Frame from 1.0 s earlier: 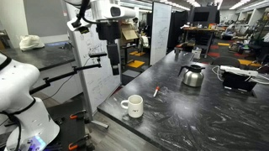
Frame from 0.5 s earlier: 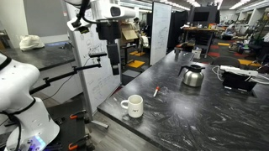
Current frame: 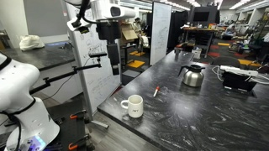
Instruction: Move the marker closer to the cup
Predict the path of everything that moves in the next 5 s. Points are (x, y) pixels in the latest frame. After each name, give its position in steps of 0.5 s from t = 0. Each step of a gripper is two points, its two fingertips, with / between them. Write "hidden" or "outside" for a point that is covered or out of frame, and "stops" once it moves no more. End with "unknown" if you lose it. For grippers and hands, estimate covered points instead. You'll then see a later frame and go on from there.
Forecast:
gripper: (117, 74)/(115, 67) (117, 75)/(115, 67) (133, 73)/(125, 67) (150, 72)/(140, 68) (158, 70)/(146, 69) (162, 75)/(149, 75) (163, 77)/(150, 76) (158, 81)/(147, 80) (158, 86)/(147, 86) (160, 88)/(151, 88) (160, 91)/(152, 90)

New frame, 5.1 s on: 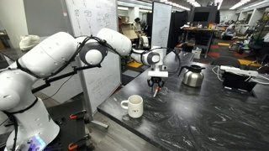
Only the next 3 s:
marker with orange-red cap: (156, 91) (156, 90) (150, 89) (144, 90) (139, 92) stops
gripper: (159, 91)/(153, 91) (157, 90)/(155, 90) (152, 89)/(149, 89) (145, 90)/(142, 89) (140, 90)/(137, 90) (141, 87)/(133, 88) (144, 82)/(133, 83)

